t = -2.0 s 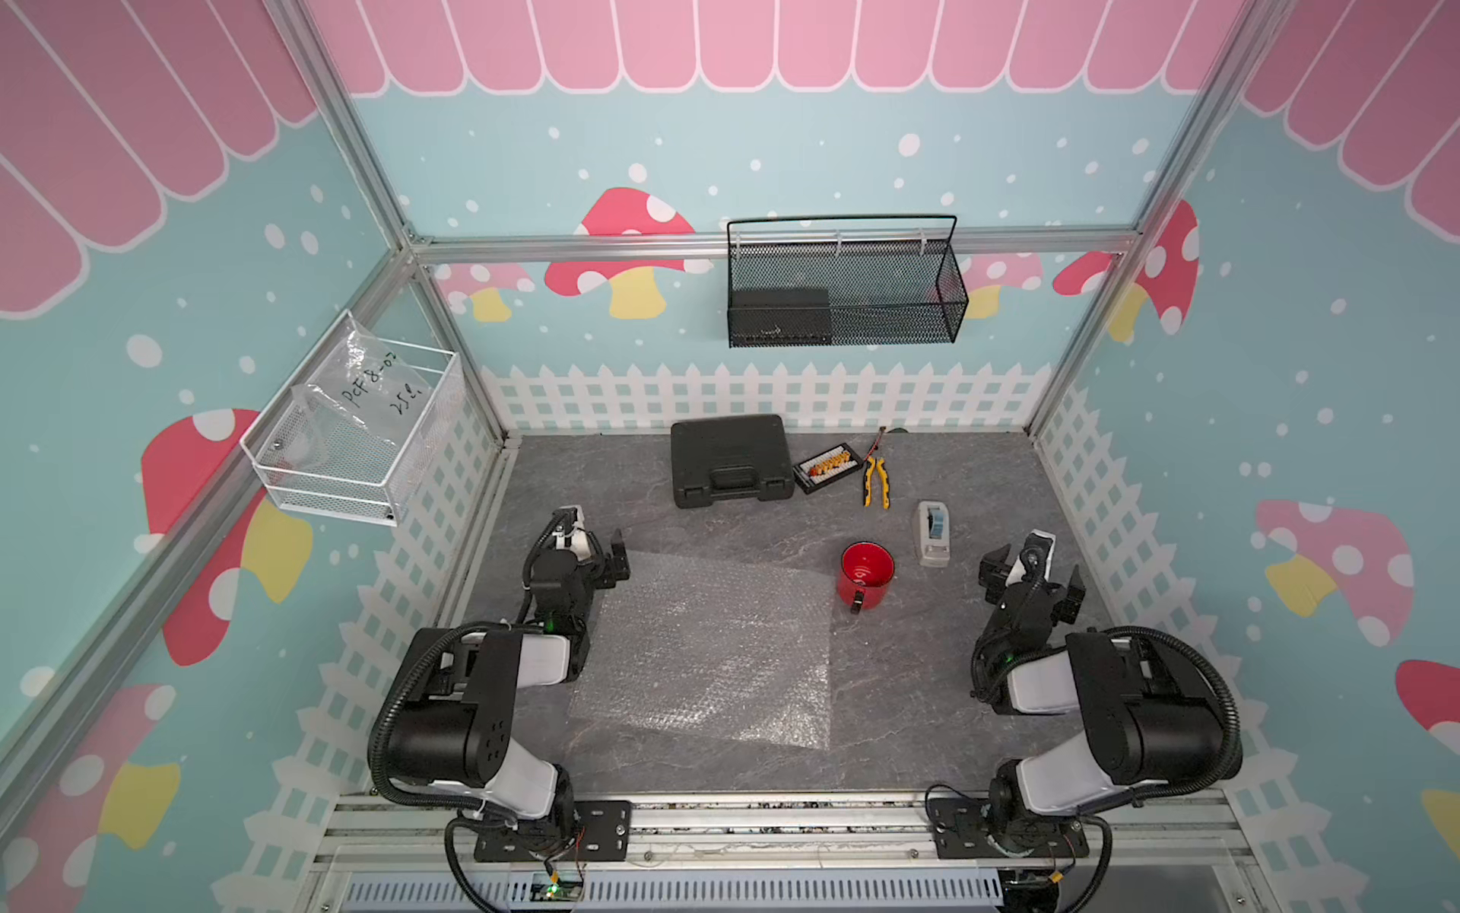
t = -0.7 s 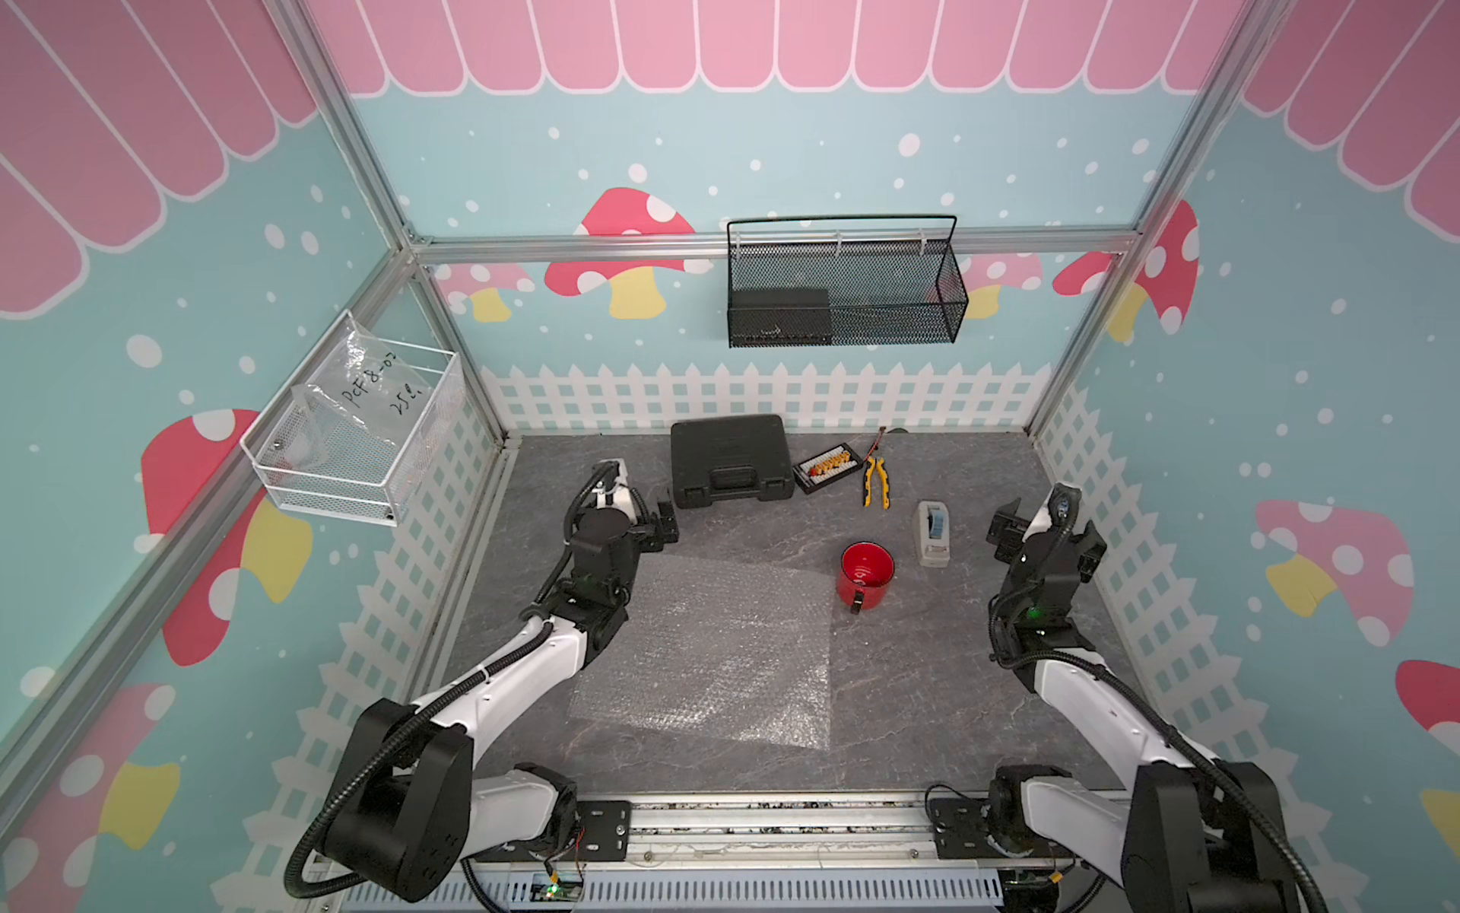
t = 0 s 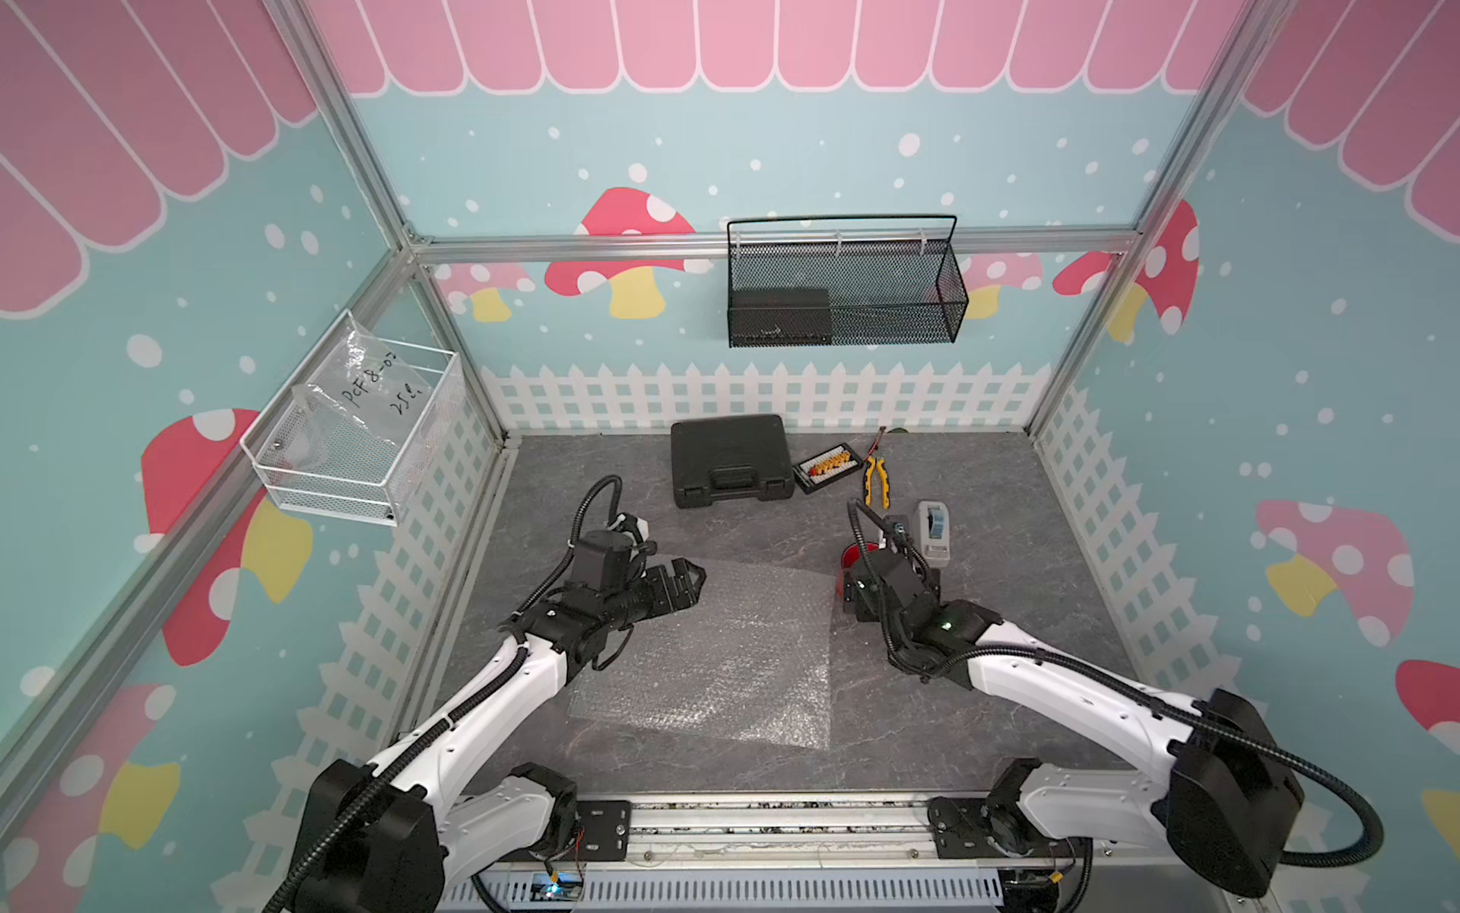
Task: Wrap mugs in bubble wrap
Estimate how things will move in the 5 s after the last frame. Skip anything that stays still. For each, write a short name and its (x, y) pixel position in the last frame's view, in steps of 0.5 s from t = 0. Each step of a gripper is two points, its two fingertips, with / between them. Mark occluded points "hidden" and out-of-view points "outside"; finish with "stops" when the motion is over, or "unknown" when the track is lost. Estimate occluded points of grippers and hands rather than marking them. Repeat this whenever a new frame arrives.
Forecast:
red mug: (865, 577) (865, 577) (865, 577) (862, 572) (828, 564) (744, 608) (715, 617) (716, 630) (719, 627) (733, 609) (756, 596)
bubble wrap sheet: (709, 648) (709, 648) (709, 648) (709, 648) (709, 648) (709, 648) (709, 648) (709, 648) (712, 643) (726, 618) (752, 610)
robot's left gripper: (657, 588)/(704, 574) (642, 599)/(689, 581) (637, 601)/(685, 584) (618, 598)/(665, 575) (589, 613)/(631, 579) (576, 632)/(621, 596) (579, 635)/(623, 599) (597, 640)/(641, 606) (633, 640)/(673, 608) (649, 613)/(688, 582) (698, 566)/(739, 542)
robot's right gripper: (855, 572)/(911, 572) (841, 581)/(887, 588) (848, 592)/(882, 599) (870, 596)/(879, 597) (838, 579)/(846, 575) (765, 629)/(769, 621) (738, 633)/(742, 626) (741, 650)/(756, 619) (797, 570)/(821, 553) (815, 578)/(836, 565) (870, 573)/(895, 562)

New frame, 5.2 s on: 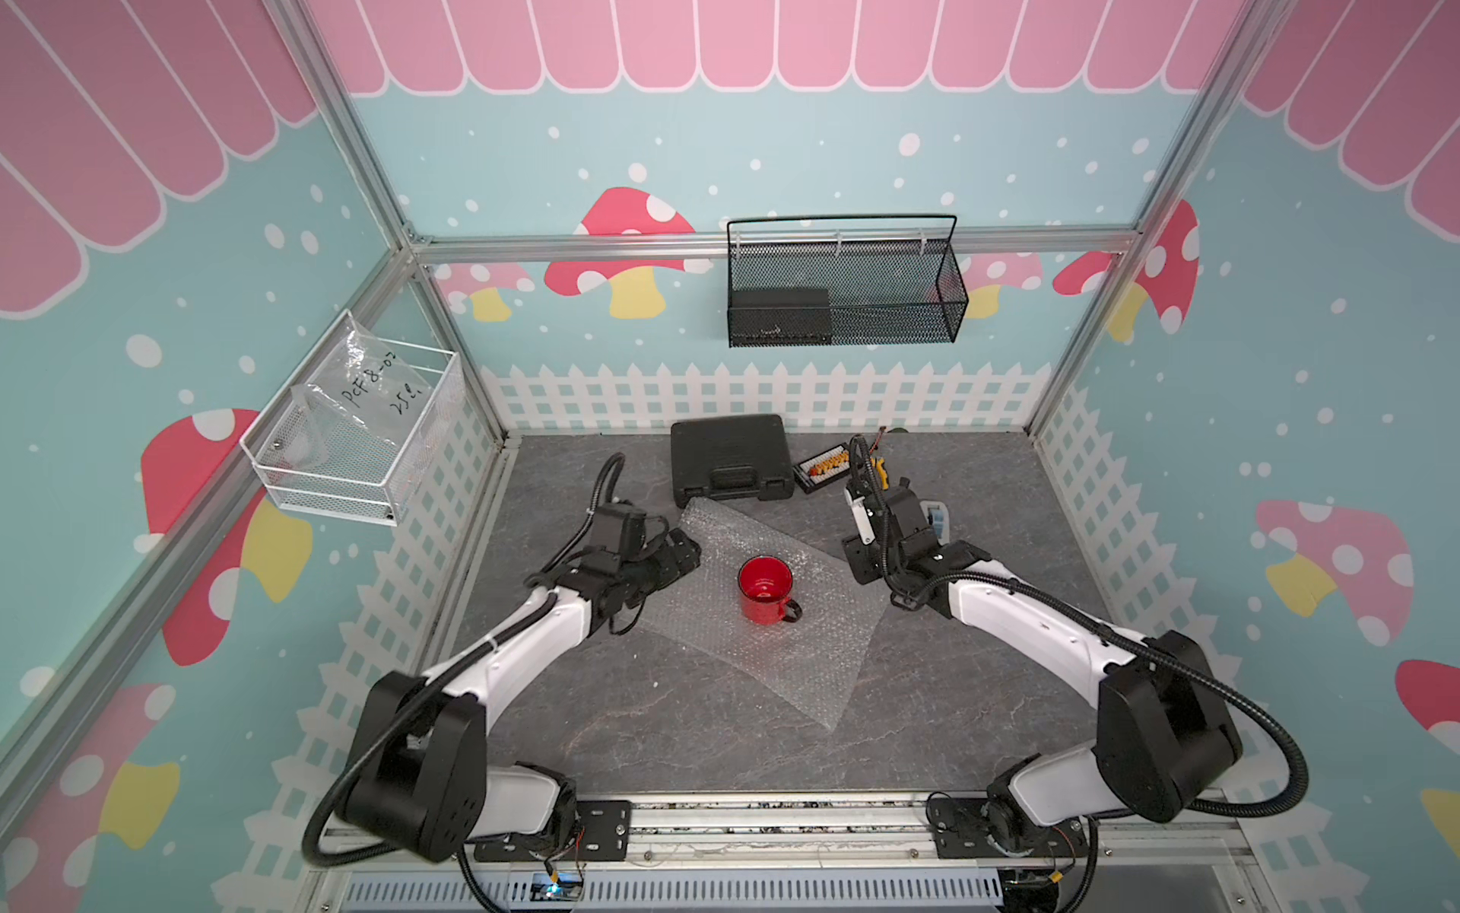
bubble wrap sheet: (764, 609) (764, 609) (764, 609) (764, 609) (764, 609) (789, 613) (798, 618) stops
robot's left gripper: (656, 578)/(698, 550) (613, 655)/(641, 620) (633, 634)/(635, 632) (628, 639)/(628, 639) (644, 592)/(644, 592) (743, 554)/(743, 554) (774, 583)/(774, 583) (780, 588)/(780, 588) (751, 563)/(773, 561) (728, 591)/(752, 585) (731, 596)/(749, 591)
robot's right gripper: (848, 547)/(877, 535) (791, 585)/(821, 562) (782, 598)/(811, 574) (776, 617)/(798, 594) (774, 629)/(787, 610) (784, 595)/(819, 561) (787, 551)/(830, 533) (772, 566)/(810, 554) (777, 575)/(811, 564) (777, 575)/(811, 563) (792, 576)/(829, 558)

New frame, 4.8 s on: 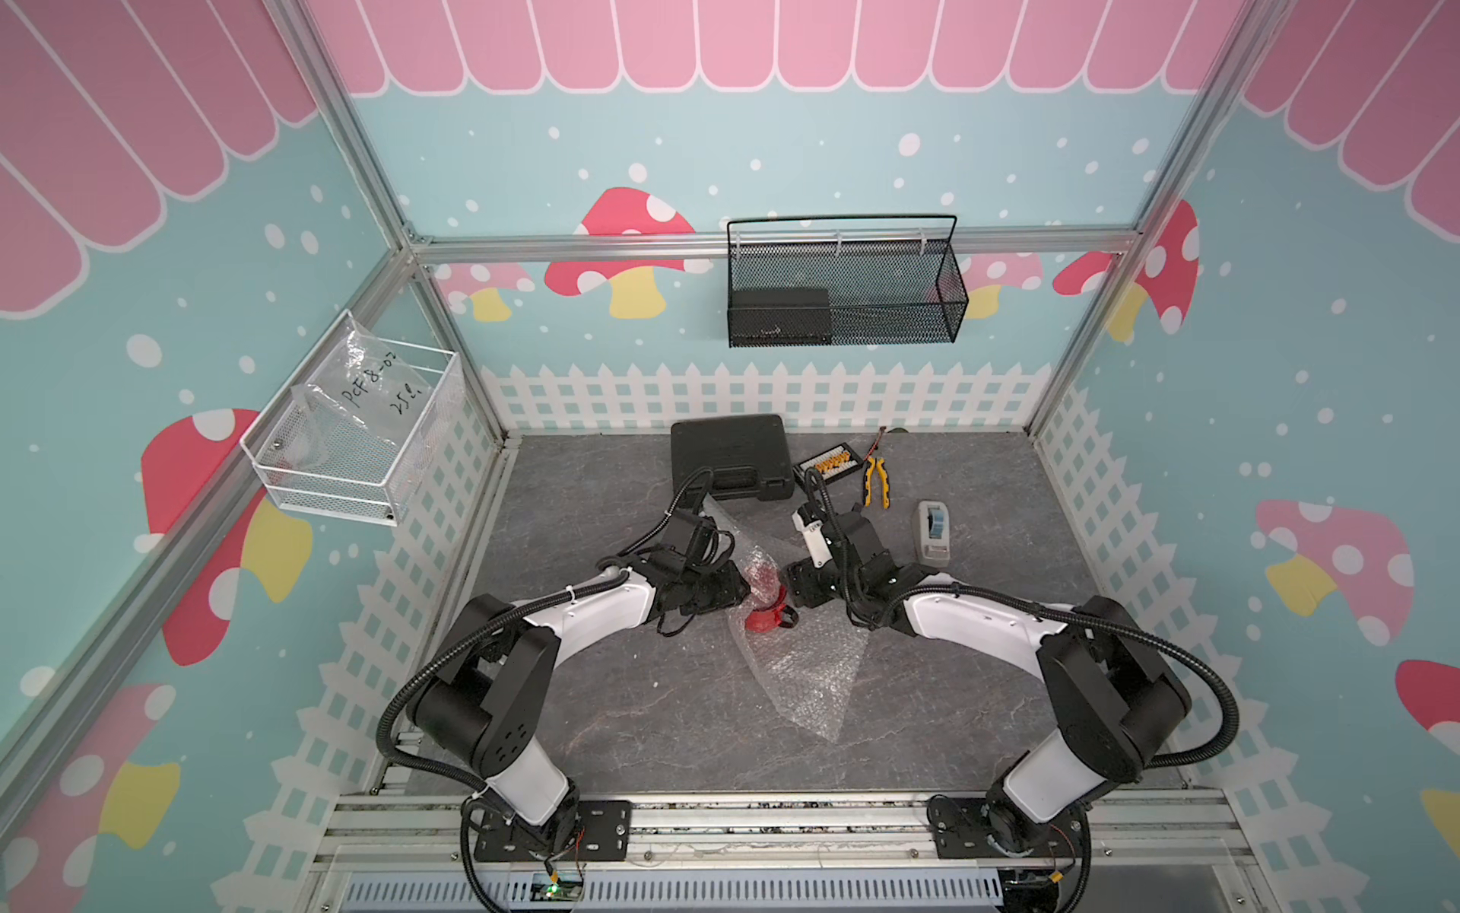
bubble wrap sheet: (798, 621) (798, 621) (798, 621) (797, 617) (791, 597) (782, 584) (783, 578) (785, 583) (789, 588) (799, 593) (808, 598)
robot's right gripper: (780, 575)/(815, 561) (804, 667)/(840, 635) (806, 725)/(835, 685) (809, 719)/(819, 706) (795, 636)/(796, 635) (783, 578)/(784, 577) (757, 574)/(767, 568) (765, 580)/(771, 577) (762, 570)/(770, 567) (849, 555)/(875, 547) (867, 660)/(891, 657)

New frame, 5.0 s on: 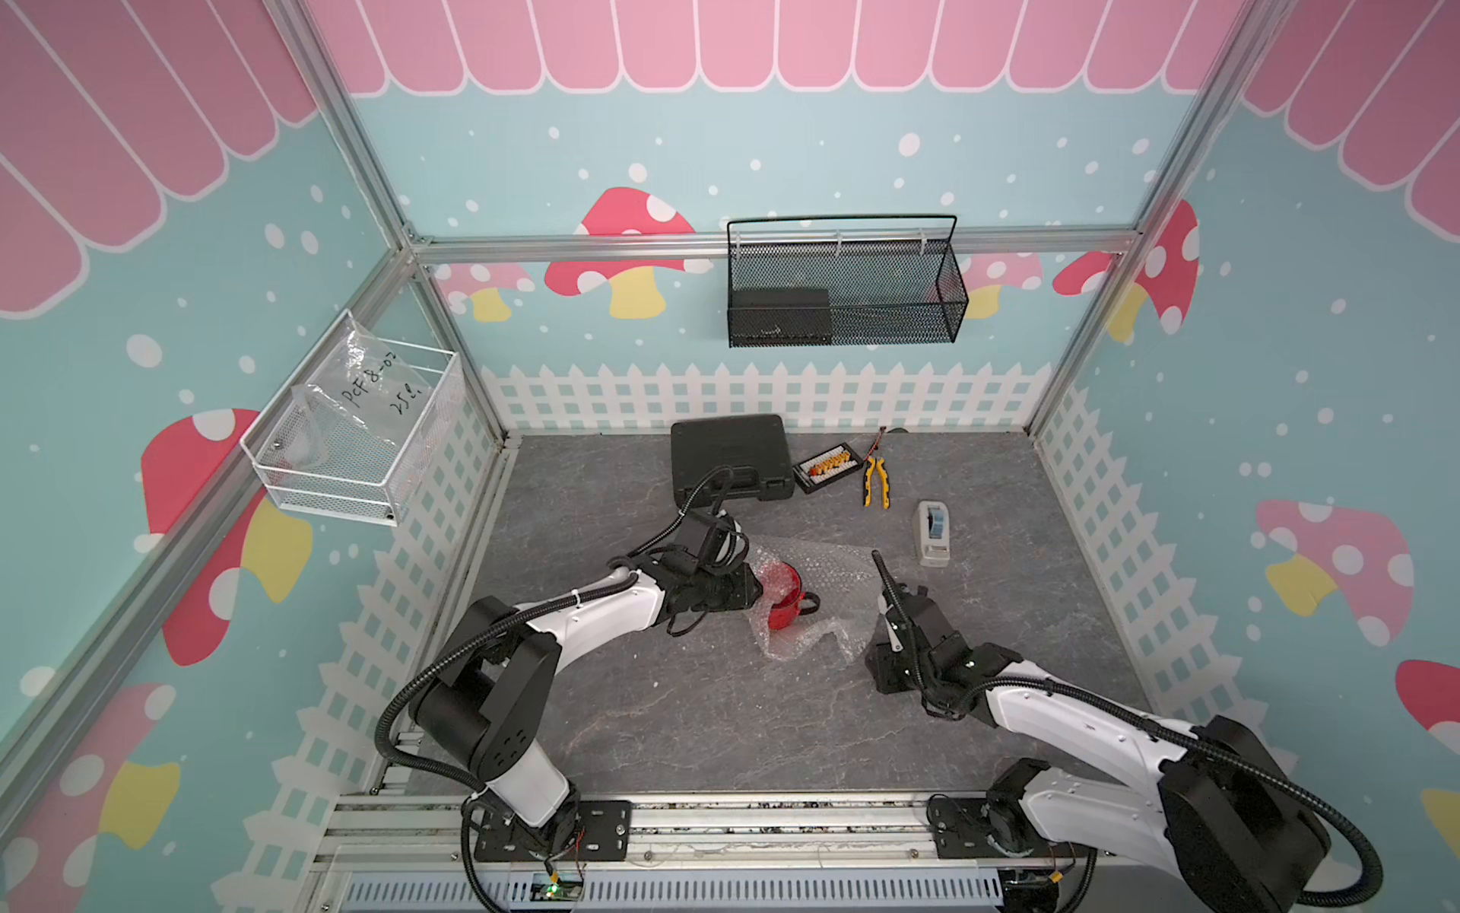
robot's right gripper: (867, 660)/(891, 657) (822, 584)/(844, 581) (794, 574)/(816, 570) (787, 579)/(811, 572) (783, 579)/(807, 571) (803, 576)/(835, 559) (819, 638)/(851, 612) (796, 613)/(832, 585) (778, 592)/(797, 577) stops

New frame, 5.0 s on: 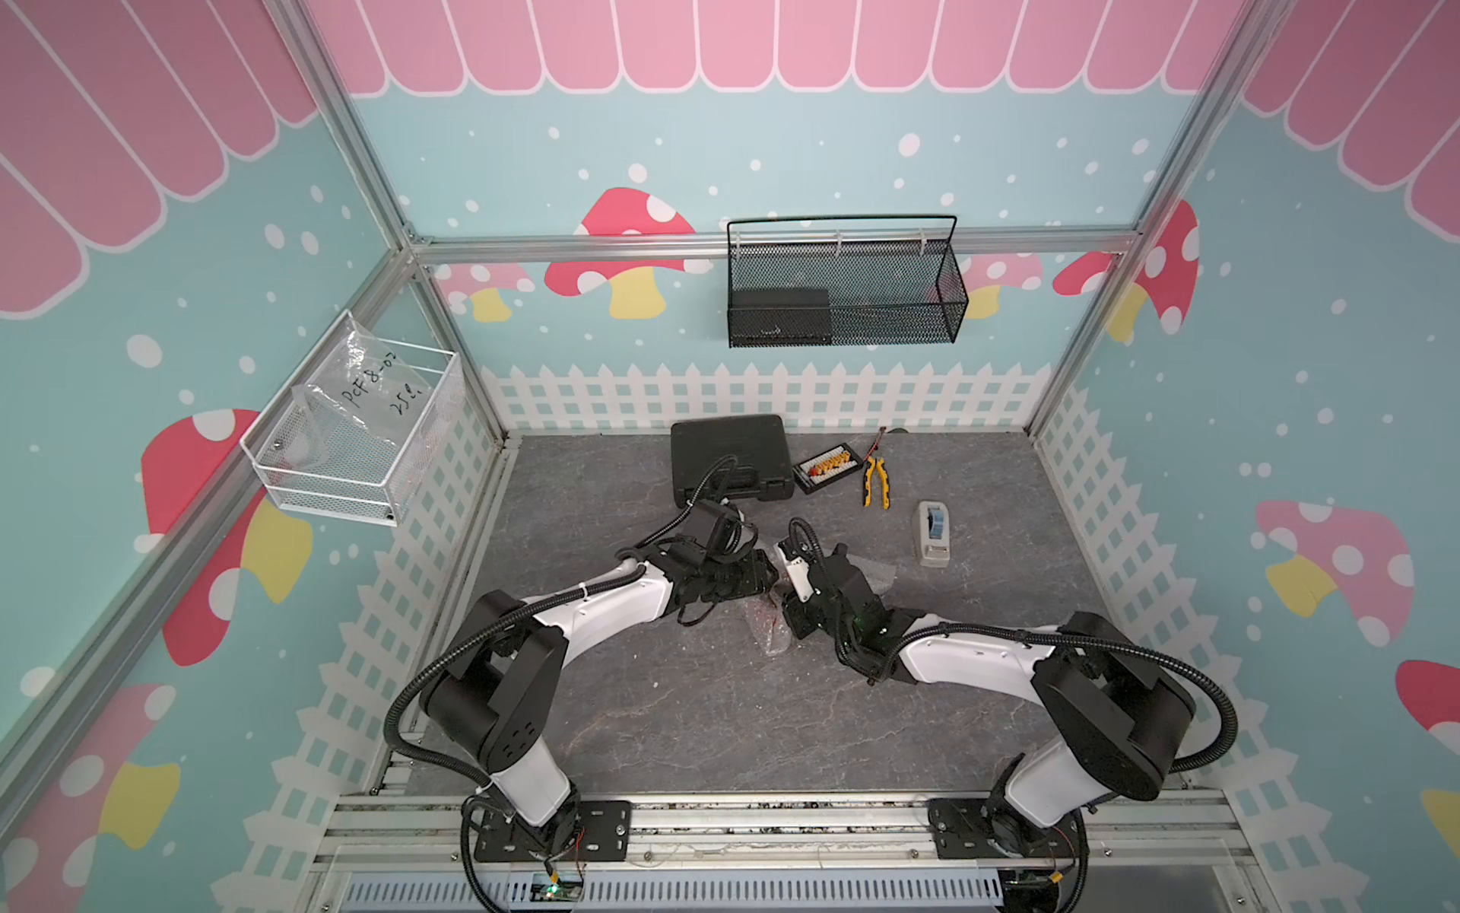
robot's left gripper: (748, 582)/(776, 575) (750, 591)/(771, 587) (750, 591)/(771, 587) (750, 591)/(770, 588) (751, 593)/(768, 590) (758, 588)/(773, 585) (757, 588)/(772, 586) (763, 591)/(779, 591) (765, 592)/(780, 592) stops
robot's right gripper: (776, 589)/(792, 579) (807, 566)/(841, 554) (860, 583)/(894, 601) (846, 569)/(862, 585) (848, 556)/(850, 556) (814, 582)/(816, 581) (806, 593)/(814, 587) (845, 577)/(876, 567) (880, 580)/(918, 594) (892, 597)/(917, 614) (876, 554)/(878, 554)

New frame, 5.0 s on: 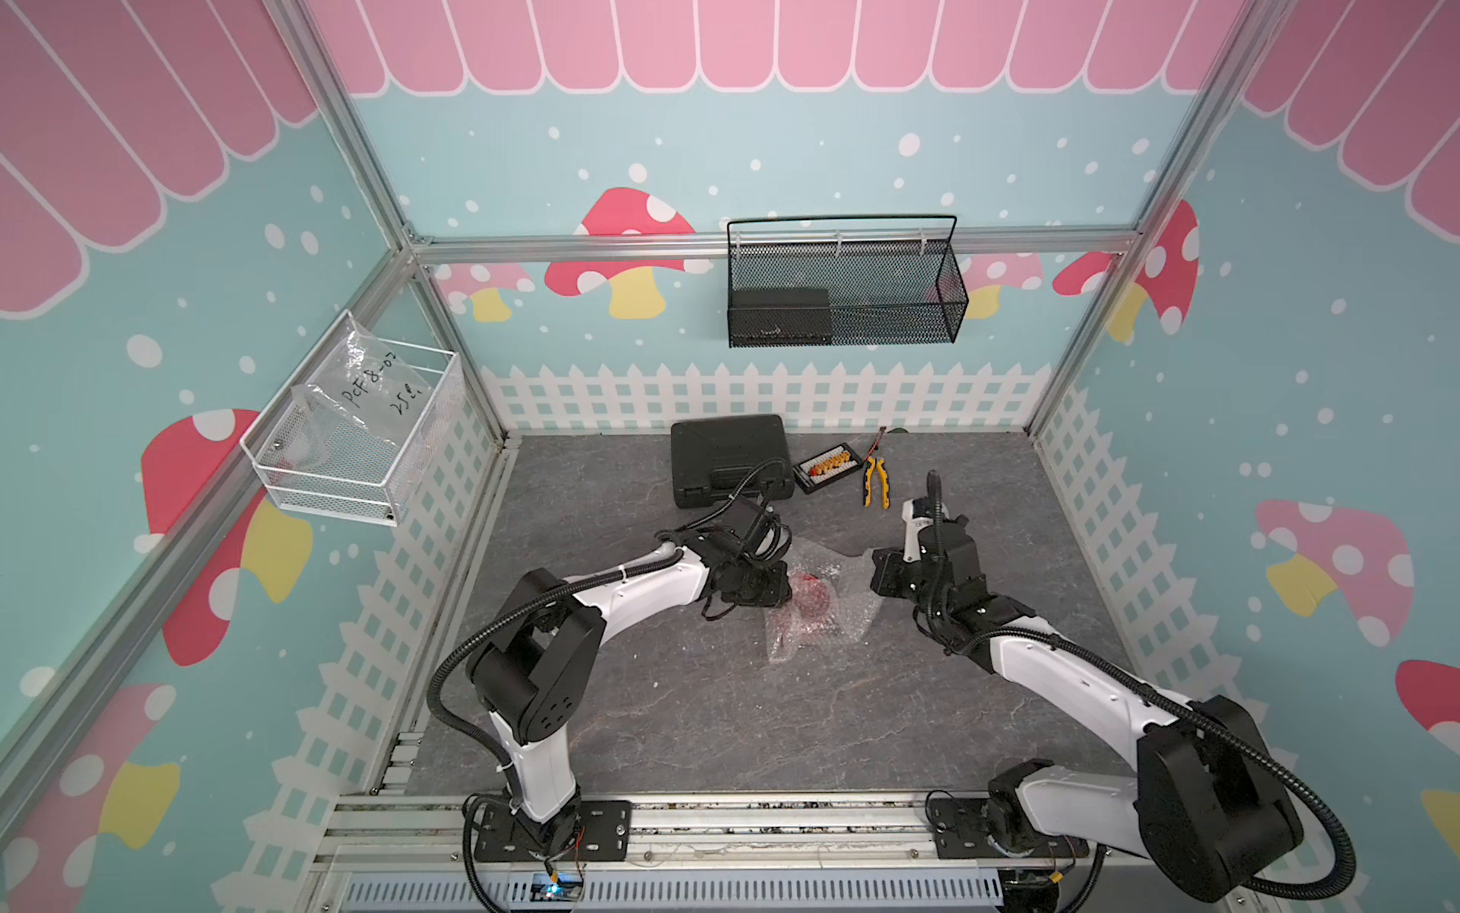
robot's left gripper: (775, 595)/(790, 595) (780, 595)/(794, 595) (778, 596)/(793, 595) (771, 588)/(786, 584) (779, 589)/(798, 585) (735, 543)/(760, 518) (775, 527)/(787, 512) (786, 519)/(786, 519) (774, 571)/(777, 571) (770, 579)/(777, 582) (757, 592)/(768, 596)
robot's right gripper: (876, 554)/(878, 554) (802, 579)/(804, 579) (792, 590)/(800, 586) (790, 591)/(802, 585) (805, 591)/(813, 587) (805, 593)/(813, 589) (803, 593)/(811, 589) (796, 594)/(803, 590) (790, 594)/(798, 590) (776, 591)/(783, 587) (770, 589)/(779, 585)

